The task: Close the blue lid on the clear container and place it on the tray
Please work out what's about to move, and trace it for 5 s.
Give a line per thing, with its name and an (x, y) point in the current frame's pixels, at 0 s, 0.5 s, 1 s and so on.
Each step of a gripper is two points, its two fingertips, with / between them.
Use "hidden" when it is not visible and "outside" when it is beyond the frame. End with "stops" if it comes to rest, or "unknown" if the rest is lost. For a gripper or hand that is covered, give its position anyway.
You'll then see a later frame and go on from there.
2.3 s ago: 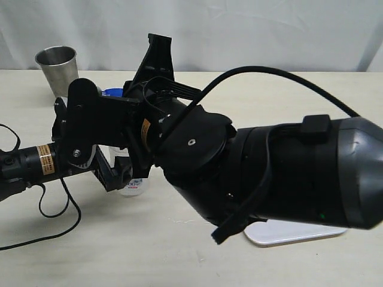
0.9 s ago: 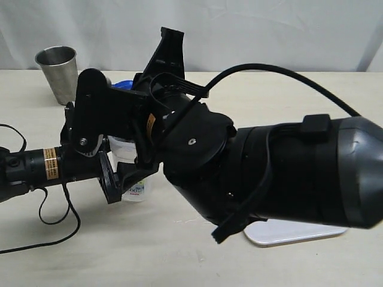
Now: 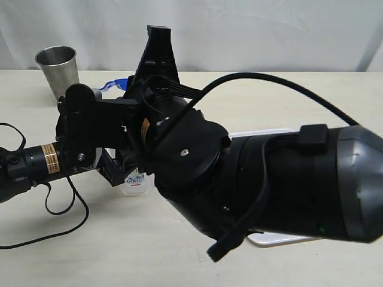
blue lid: (136, 91) (136, 99) (135, 108) (134, 119) (132, 120) (129, 119) (127, 118) stops
robot's left gripper: (138, 130)/(156, 151) (141, 133)/(158, 157) (141, 133)/(157, 156) (140, 133)/(157, 155) (141, 134)/(158, 158) stops
robot's right gripper: (137, 84)/(137, 80) (134, 100)/(134, 96) (121, 126)/(120, 122) (126, 145)/(125, 141) (133, 136)/(132, 132) (118, 145)/(117, 141) (115, 140)/(114, 136) (120, 140)/(119, 130) (125, 148)/(125, 126) (114, 156)/(119, 122) (115, 97)/(117, 93)

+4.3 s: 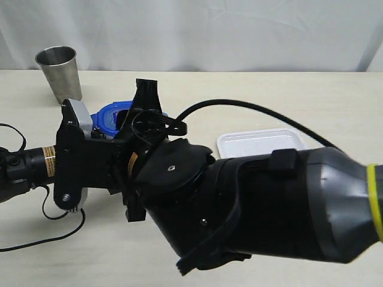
robot's left gripper: (142, 135)/(158, 159) (142, 135)/(158, 159) (142, 135)/(158, 159) (143, 136)/(159, 162) (144, 136)/(159, 164) (144, 137)/(159, 164) (144, 137)/(159, 164) (136, 135)/(152, 167) (133, 140)/(146, 174) (123, 139)/(135, 173) (114, 136)/(128, 168)
robot's right gripper: (125, 150)/(127, 119) (94, 175)/(97, 153) (150, 80)/(153, 79) (130, 123)/(132, 121) (132, 125)/(134, 124) (130, 125)/(132, 123) (131, 126)/(133, 124) (132, 126)/(134, 124) (132, 126)/(134, 125) (132, 125)/(134, 124) (125, 104)/(127, 102)

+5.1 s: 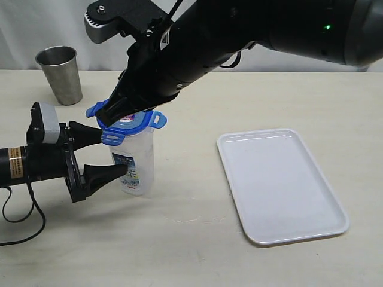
robot's left gripper: (114, 137)/(128, 169) (117, 144)/(128, 177) (88, 142)/(103, 168) (58, 129)/(59, 128) (88, 76)/(88, 76) (94, 109)/(94, 109) (83, 126)/(83, 126) (90, 119)/(90, 119) (91, 134)/(91, 134) (96, 132)/(96, 132) (88, 129)/(88, 129)
robot's right gripper: (123, 103)/(127, 99) (120, 96)/(135, 87) (123, 98)/(137, 89) (198, 40)/(201, 38) (203, 94)/(206, 93) (171, 101)/(174, 101) (170, 104)/(173, 103) (169, 109)/(172, 108) (169, 106)/(171, 105) (162, 112)/(164, 111) (165, 103)/(168, 102)

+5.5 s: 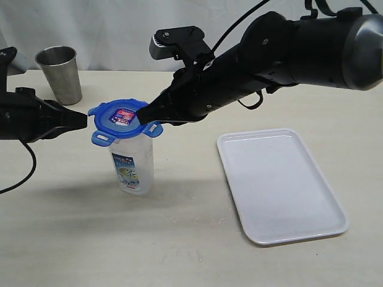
robot's left gripper: (86, 122)/(86, 122) (89, 122)/(89, 122) (91, 123)/(91, 123) (88, 131)/(88, 131) (80, 124)/(80, 124) (84, 135)/(84, 135) (96, 134)/(96, 134) (106, 147)/(106, 147) (89, 123)/(89, 123) (95, 136)/(95, 136) (94, 130)/(94, 130)
robot's right gripper: (155, 117)/(158, 116) (163, 99)/(166, 98) (143, 94)/(146, 93) (129, 118)/(131, 117) (139, 115)/(141, 113) (139, 114)/(141, 113) (139, 114)/(141, 113) (139, 114)/(141, 113) (157, 76)/(159, 75) (179, 97)/(181, 96) (163, 110)/(165, 109)

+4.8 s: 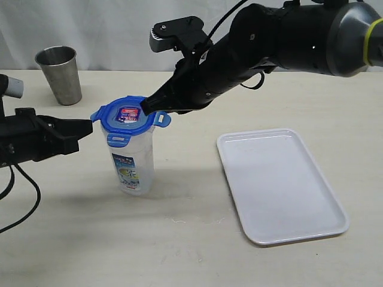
robot's left gripper: (92, 128)/(92, 128) (95, 130)/(95, 130) (94, 128)/(94, 128) (94, 129)/(94, 129) (91, 136)/(91, 136) (92, 137)/(92, 137) (92, 159)/(92, 159) (98, 178)/(99, 178) (101, 162)/(125, 196) (117, 148)/(138, 187) (142, 137)/(162, 176)
robot's right gripper: (165, 107)/(167, 106) (164, 117)/(166, 116) (165, 125)/(167, 124) (170, 118)/(172, 117) (124, 112)/(126, 111) (121, 123)/(123, 122) (123, 123)/(125, 122) (124, 125)/(126, 123) stops

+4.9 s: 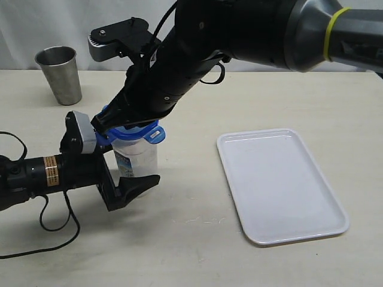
blue lid: (130, 121) (131, 122) (136, 121) (143, 120) (146, 124) (149, 132) (152, 140) (153, 142) hidden hidden (153, 133)
clear container: (135, 155) (136, 156) (140, 154) (147, 151) (149, 158) (151, 163) (153, 168) (153, 169) (152, 166) stops
robot's left gripper: (140, 141)/(159, 180) (139, 132)/(161, 170) (149, 126)/(174, 163) (153, 135)/(171, 161) (161, 145)/(176, 171) (174, 158)/(180, 195) (173, 157)/(180, 192) (172, 156)/(180, 190) (170, 154)/(180, 186) (168, 152)/(179, 183) (168, 151)/(178, 183)
robot's right gripper: (125, 125)/(127, 124) (126, 127)/(128, 125) (126, 127)/(128, 126) (127, 128)/(129, 127) (129, 103)/(138, 92) (148, 167)/(155, 139) (150, 180)/(156, 153) (151, 180)/(152, 153) (153, 177)/(152, 150) (154, 173)/(151, 150) (151, 173)/(149, 151)

